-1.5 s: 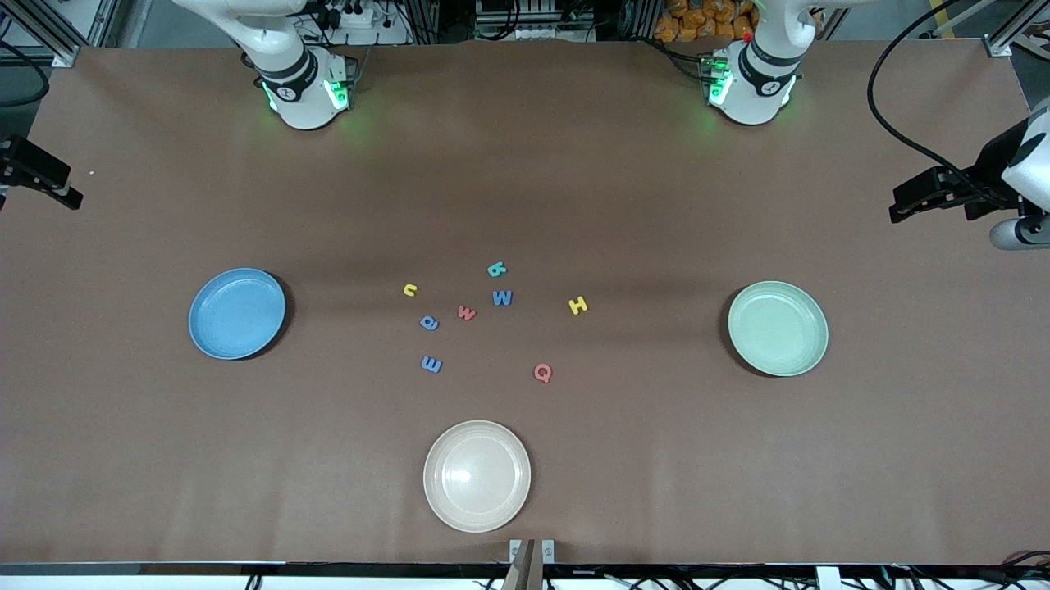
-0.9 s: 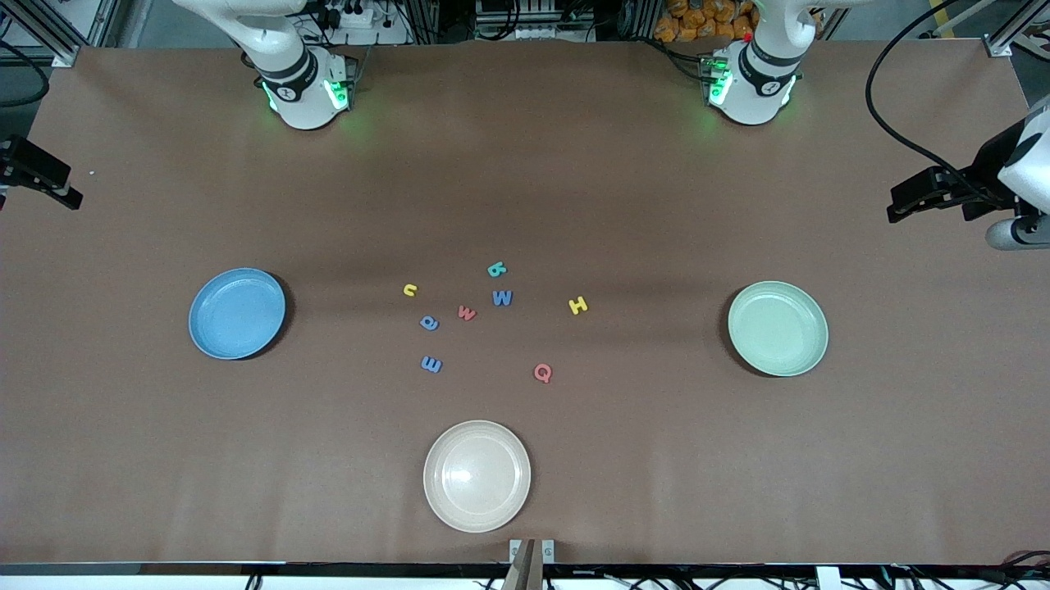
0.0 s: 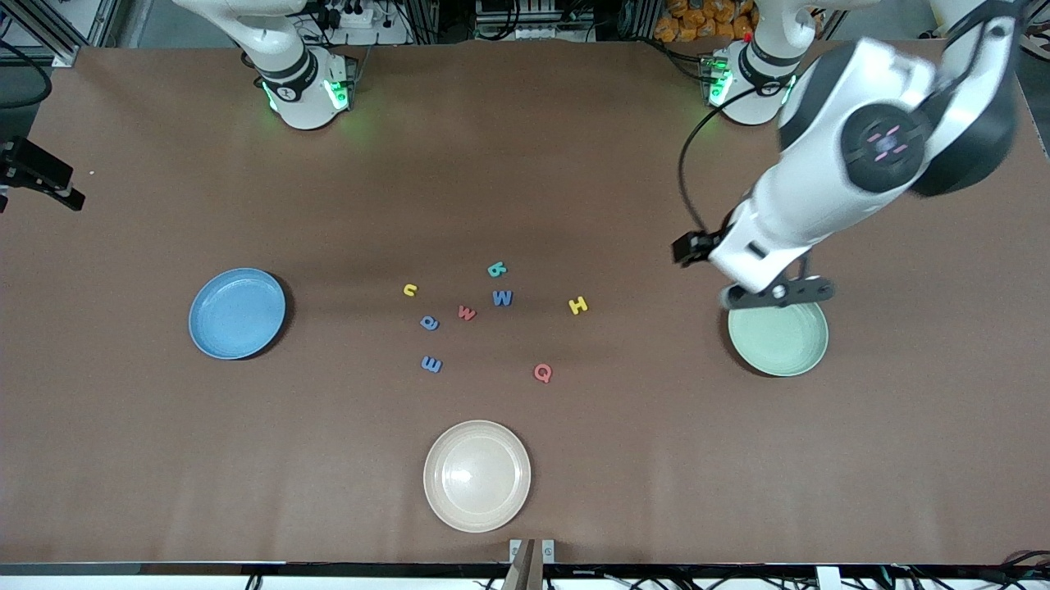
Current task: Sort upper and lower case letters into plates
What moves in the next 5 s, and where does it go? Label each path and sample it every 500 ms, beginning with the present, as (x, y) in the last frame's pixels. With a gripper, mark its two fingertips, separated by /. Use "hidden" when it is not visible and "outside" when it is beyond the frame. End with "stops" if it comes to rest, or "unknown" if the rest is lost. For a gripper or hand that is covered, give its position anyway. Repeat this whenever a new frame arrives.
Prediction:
robot's left gripper: (687, 261)/(745, 256) (608, 317)/(654, 301) (573, 322)/(613, 305) (566, 329)/(603, 309) (566, 328)/(600, 306) (565, 325)/(591, 306) (559, 316)/(585, 300) (561, 312)/(583, 299) (566, 310)/(581, 301) (575, 316)/(589, 308) (638, 321)/(654, 314)
robot's right gripper: (11, 209)/(82, 206) (21, 223)/(90, 220) (42, 238)/(108, 235) (62, 262)/(124, 260) (87, 275)/(146, 273) (104, 285)/(159, 284) (119, 281)/(172, 277) (169, 290)/(220, 280) (222, 288)/(273, 273) (268, 286)/(318, 268) (313, 304)/(360, 283)

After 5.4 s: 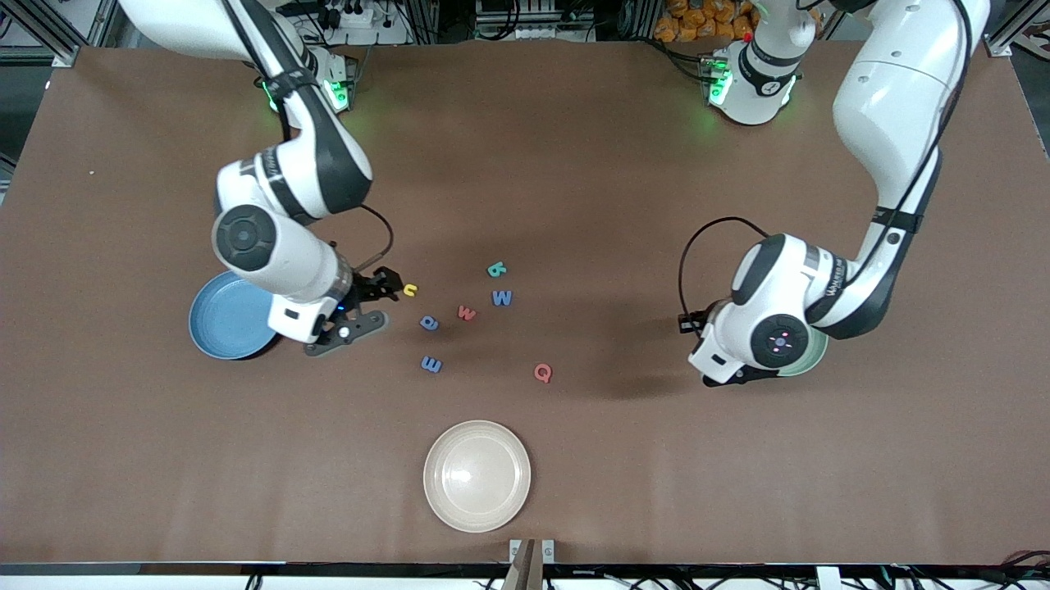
robot's left gripper: (697, 316)/(714, 313) (759, 315)/(776, 314) (734, 316)/(778, 314) (684, 326)/(726, 318) (644, 335)/(685, 321) (604, 340)/(644, 325) (591, 345)/(630, 328) (543, 331)/(583, 317) (499, 304)/(541, 298) (488, 309)/(530, 311) (478, 301)/(519, 298)
robot's right gripper: (350, 318)/(395, 297) (411, 330)/(450, 305) (447, 319)/(480, 291) (444, 325)/(474, 297) (443, 329)/(473, 301) (451, 327)/(471, 308) (455, 325)/(466, 315) (442, 338)/(454, 328) (361, 347)/(377, 340) (269, 331)/(286, 329) (230, 312)/(247, 311)

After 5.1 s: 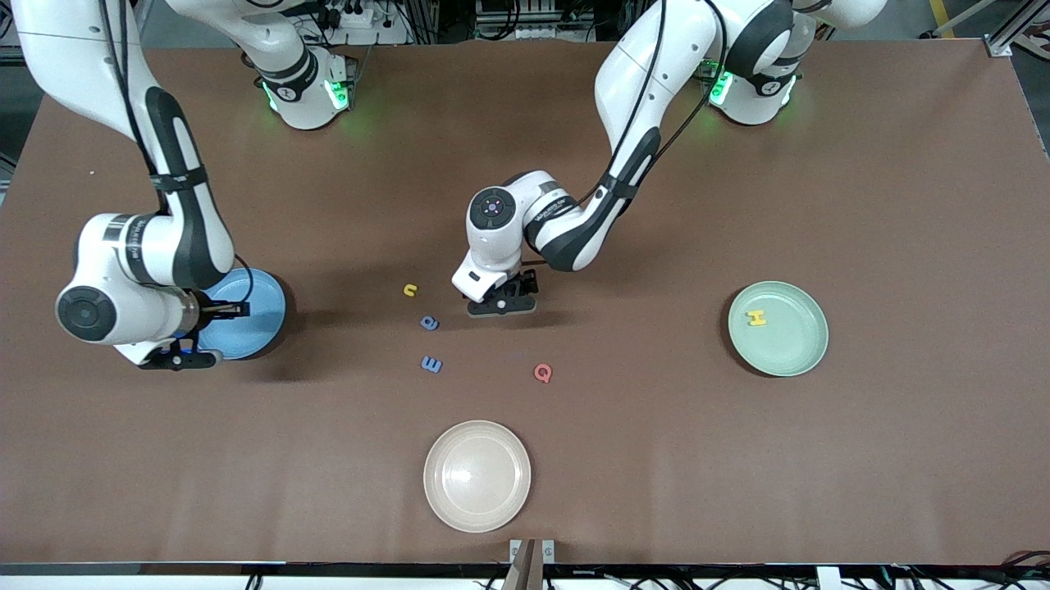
blue letter W: hidden hidden hidden hidden (669, 367) hidden hidden hidden hidden hidden (779, 313)
robot's left gripper: (479, 300)/(520, 296) (484, 303)/(516, 299) (491, 303)/(511, 301) (545, 315)/(564, 313) (609, 322)/(630, 323) (718, 315)/(739, 320) (774, 314)/(793, 321) (734, 313)/(778, 324) (665, 330)/(712, 329) (599, 371)/(645, 372) (551, 376)/(595, 373)
robot's right gripper: (221, 310)/(238, 309) (212, 301)/(238, 300) (208, 306)/(253, 305) (247, 313)/(291, 309) (302, 310)/(346, 311) (350, 304)/(393, 316) (387, 296)/(426, 310) (383, 291)/(422, 304) (384, 287)/(420, 302) (385, 283)/(421, 297) (397, 283)/(424, 293)

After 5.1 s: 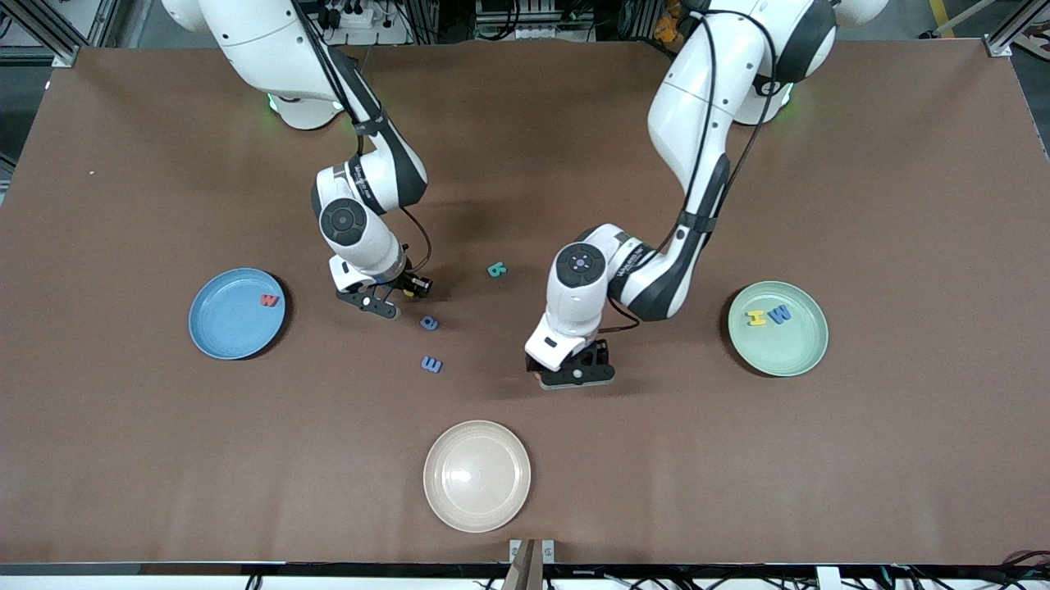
yellow letter u: (410, 290) (407, 295) (377, 304) (312, 316) (247, 328) (213, 331) (212, 325) stops
robot's left gripper: (543, 376)/(586, 372) (530, 381)/(572, 377) (525, 379)/(563, 376) (528, 379)/(550, 378) (530, 380)/(549, 379) (556, 382)/(574, 380) (582, 382)/(599, 381) (623, 379)/(641, 381) (686, 360)/(704, 366) (751, 337)/(769, 343) (767, 315)/(784, 321)
robot's right gripper: (401, 284)/(422, 292) (406, 287)/(417, 291) (378, 309)/(390, 312) (269, 337)/(282, 338) (209, 335)/(224, 334) (203, 336)/(246, 331) (261, 347)/(305, 332) (333, 356)/(373, 330) (397, 346)/(426, 313) (413, 347)/(440, 314) (411, 346)/(437, 314)

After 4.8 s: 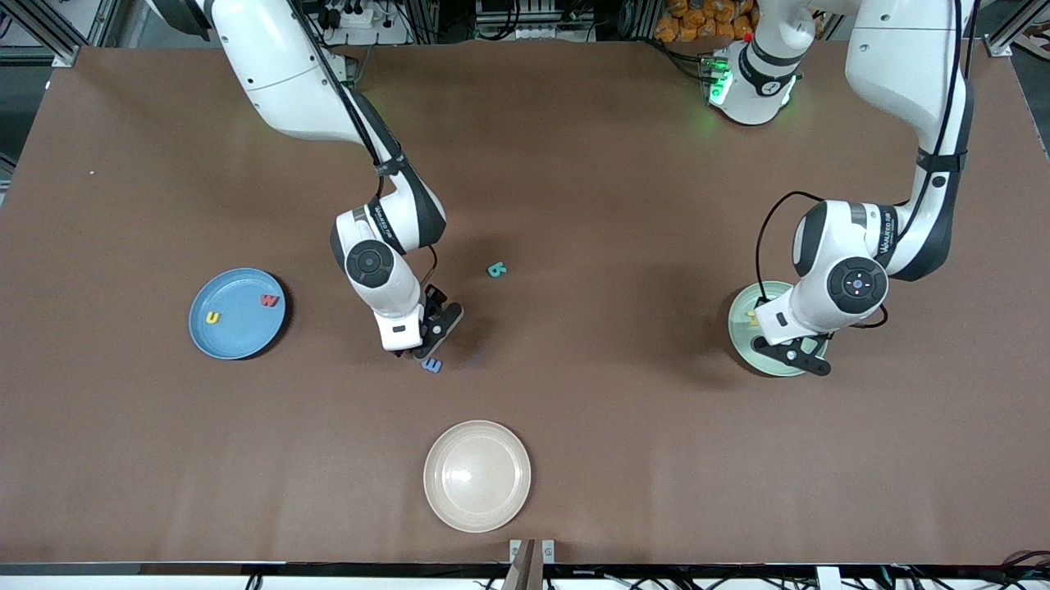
robot's left gripper: (771, 323)/(788, 329) (765, 308)/(792, 318) (736, 309)/(779, 324) (656, 325)/(700, 328) (614, 343)/(658, 341) (554, 344)/(597, 339) (504, 310)/(547, 310) (490, 297)/(529, 284) (481, 293)/(516, 275) (485, 287)/(519, 267) (486, 280)/(516, 263)
robot's right gripper: (411, 346)/(437, 314) (411, 346)/(438, 314) (412, 346)/(438, 314) (412, 342)/(437, 311) (418, 333)/(426, 322) (386, 350)/(395, 340) (301, 348)/(312, 340) (220, 321)/(233, 315) (192, 314)/(221, 305) (207, 324)/(252, 308) (242, 340)/(285, 319)

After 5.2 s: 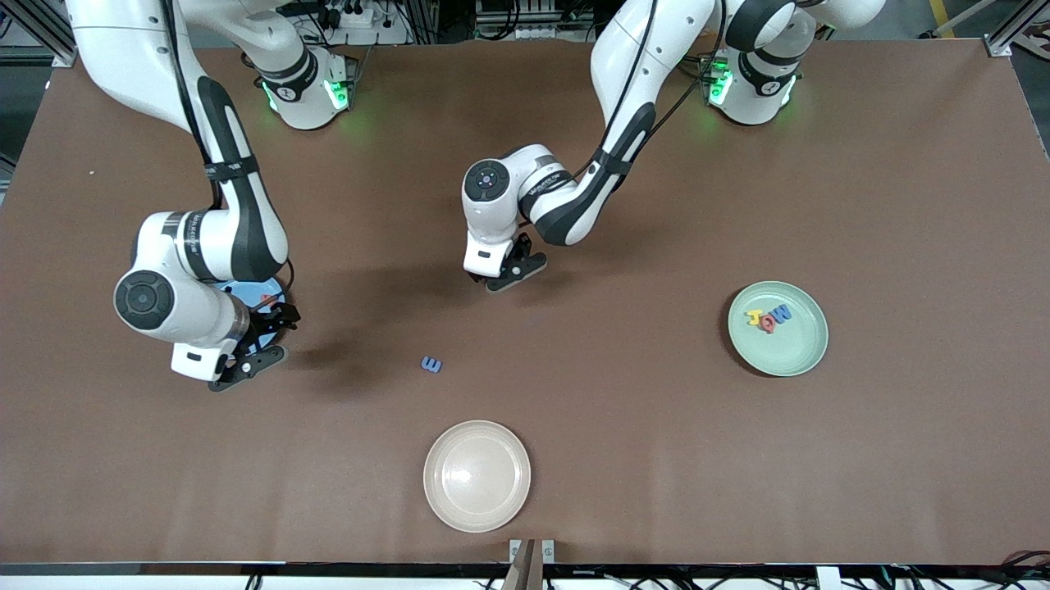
robot's left gripper: (487, 279)/(511, 266) (487, 278)/(509, 265) (486, 276)/(506, 265) (490, 275)/(503, 267) (506, 290)/(520, 282) (563, 294)/(580, 287) (682, 297)/(702, 295) (760, 297)/(779, 299) (767, 298)/(793, 303) (765, 299)/(810, 307) (792, 311)/(845, 313)
robot's right gripper: (250, 348)/(292, 325) (260, 364)/(299, 336) (277, 367)/(316, 337) (281, 373)/(320, 343) (282, 374)/(321, 343) (330, 377)/(365, 343) (384, 383)/(414, 348) (414, 384)/(441, 349) (414, 384)/(440, 349) (415, 383)/(441, 349) (427, 377)/(436, 366)

